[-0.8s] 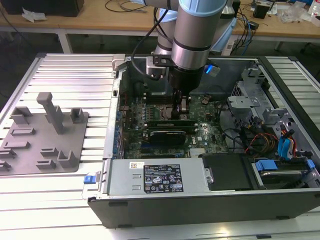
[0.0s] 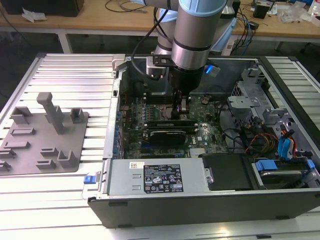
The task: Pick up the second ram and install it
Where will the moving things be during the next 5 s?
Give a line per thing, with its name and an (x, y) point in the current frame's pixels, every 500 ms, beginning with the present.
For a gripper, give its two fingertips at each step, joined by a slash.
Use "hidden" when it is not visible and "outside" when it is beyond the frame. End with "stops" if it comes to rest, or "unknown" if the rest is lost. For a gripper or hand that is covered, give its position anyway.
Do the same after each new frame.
gripper: (173, 124)/(173, 124) (176, 124)/(176, 124) (187, 124)/(187, 124) (191, 124)/(191, 124) (191, 125)/(191, 125) (191, 126)/(191, 126) (191, 126)/(191, 126) (191, 127)/(191, 127) (191, 127)/(191, 127) (191, 125)/(191, 125) (191, 124)/(191, 124)

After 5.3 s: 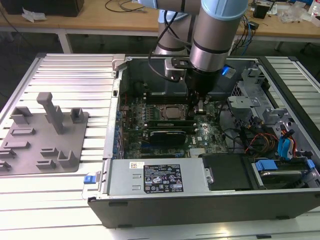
gripper: (187, 124)/(187, 124) (174, 125)/(174, 125) (165, 125)/(165, 125) (162, 125)/(162, 125) (161, 125)/(161, 125) (161, 126)/(161, 126) (160, 127)/(160, 127) (160, 127)/(160, 127) (161, 125)/(161, 125) (165, 122)/(165, 122) (173, 122)/(173, 122)

